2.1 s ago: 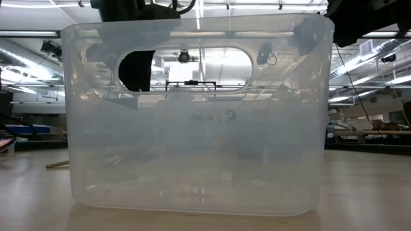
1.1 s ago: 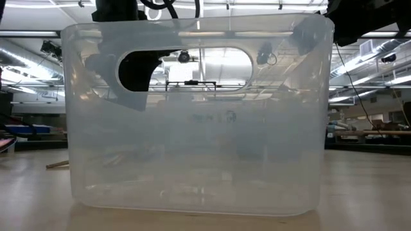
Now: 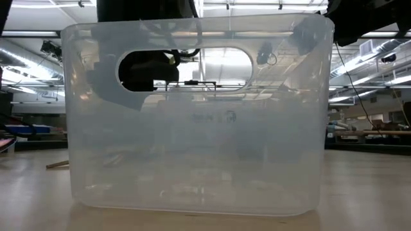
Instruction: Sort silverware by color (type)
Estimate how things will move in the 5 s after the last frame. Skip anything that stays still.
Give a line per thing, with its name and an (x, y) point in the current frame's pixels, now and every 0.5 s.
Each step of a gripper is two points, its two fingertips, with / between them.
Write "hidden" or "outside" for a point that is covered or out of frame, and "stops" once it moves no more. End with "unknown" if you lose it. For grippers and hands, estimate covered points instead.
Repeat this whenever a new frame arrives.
clear plastic bin: (198, 116) (198, 116) (200, 114) (187, 117) (159, 121) stops
wooden chopstick: (89, 159) (89, 159) (89, 159) (83, 158) (68, 157) (67, 157) (66, 156) (65, 155) (67, 155) (64, 155) (65, 148)
robot's left gripper: (122, 132)/(130, 134) (120, 137)/(132, 140) (122, 145)/(132, 148) (118, 152)/(127, 156) (118, 156)/(128, 160) (117, 156)/(127, 160) (118, 156)/(127, 159) (120, 157)/(124, 158) (133, 149)/(135, 149) (127, 149)/(129, 149) (129, 138)/(129, 138)

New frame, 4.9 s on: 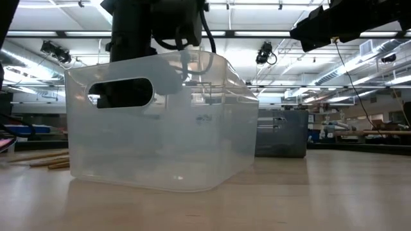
wooden chopstick: (63, 154) (74, 126) (115, 95) (141, 86) (157, 94) (156, 130) (153, 142) (151, 154) (149, 161) stops
robot's left gripper: (127, 143)/(127, 143) (135, 113)/(135, 113) (157, 80)/(157, 80) (185, 63)/(185, 63) (197, 72)/(197, 72) (198, 90)/(198, 90) (203, 107)/(204, 106) (181, 107)/(184, 105) (136, 116)/(138, 116) (123, 118)/(125, 118) (124, 117)/(132, 118)

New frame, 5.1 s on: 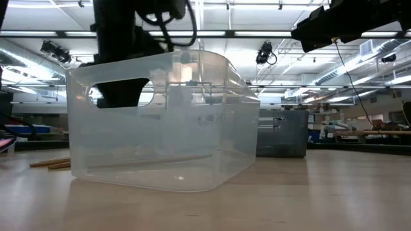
wooden chopstick: (82, 157) (82, 157) (73, 156) (96, 140) (119, 123) (133, 119) (147, 115) (162, 111) (153, 133) (145, 156) (145, 156)
robot's left gripper: (123, 121)/(130, 122) (104, 152)/(111, 155) (109, 159)/(110, 159) (117, 144)/(118, 144) (137, 114)/(138, 114) (166, 81)/(167, 80) (189, 82)/(190, 81) (196, 102)/(198, 100) (192, 111)/(194, 109) (185, 115)/(192, 106) (173, 97)/(179, 88)

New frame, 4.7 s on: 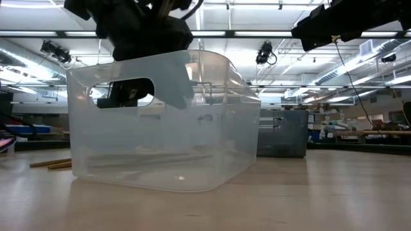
wooden chopstick: (77, 160) (77, 160) (77, 160) (77, 160) (77, 160) (77, 160) (77, 160) (77, 160) (77, 160) (53, 159) (44, 159)
wooden chopstick: (90, 162) (90, 162) (90, 162) (90, 162) (90, 162) (90, 162) (90, 162) (90, 162) (90, 162) (68, 163) (59, 164)
robot's left gripper: (183, 107)/(190, 97) (161, 95)/(167, 88) (140, 109)/(146, 104) (132, 114)/(138, 112) (139, 116)/(143, 116) (140, 124)/(146, 124) (139, 128)/(147, 128) (138, 140)/(146, 139) (138, 151)/(145, 149) (149, 147)/(150, 147) (154, 136)/(154, 136)

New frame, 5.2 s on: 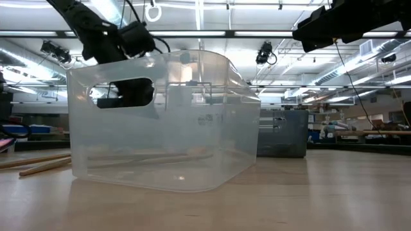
metal spoon with gray handle: hidden hidden hidden hidden (236, 85) (246, 66) (253, 54) (260, 41) (261, 41) (267, 56) (274, 80)
robot's left gripper: (158, 121)/(158, 121) (173, 96)/(173, 96) (186, 78)/(186, 77) (217, 69)/(217, 69) (240, 71)/(240, 70) (252, 48)/(252, 47) (264, 13)/(265, 12) (268, 4)/(269, 3) (267, 4)/(270, 2) (256, 25)/(263, 19) (249, 42)/(257, 31)
robot's right gripper: (302, 33)/(293, 37) (301, 29)/(292, 34) (300, 28)/(291, 32) (297, 30)/(289, 34) (297, 32)/(290, 35) (273, 55)/(272, 57) (262, 41)/(261, 47) (260, 33)/(259, 36) (259, 37)/(259, 38) (264, 59)/(264, 58) (272, 84)/(271, 82)

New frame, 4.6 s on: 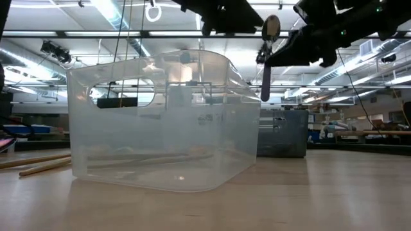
metal spoon with gray handle: (268, 58) (275, 85) (281, 107) hidden hidden hidden hidden hidden hidden hidden hidden
robot's left gripper: (255, 29)/(262, 23) (250, 40)/(258, 28) (248, 38)/(258, 27) (249, 35)/(259, 22) (236, 50)/(246, 40) (187, 87)/(197, 84) (154, 94)/(157, 95) (135, 123)/(132, 128) (151, 134)/(147, 136) (148, 145)/(144, 147) (137, 159)/(134, 160)
robot's right gripper: (265, 63)/(265, 62) (275, 90)/(273, 87) (280, 113)/(277, 110) (272, 129)/(269, 126) (270, 123)/(265, 115) (272, 82)/(269, 74) (282, 50)/(278, 44) (295, 34)/(286, 34) (289, 50)/(280, 49) (287, 58)/(279, 56) (285, 54)/(277, 53)

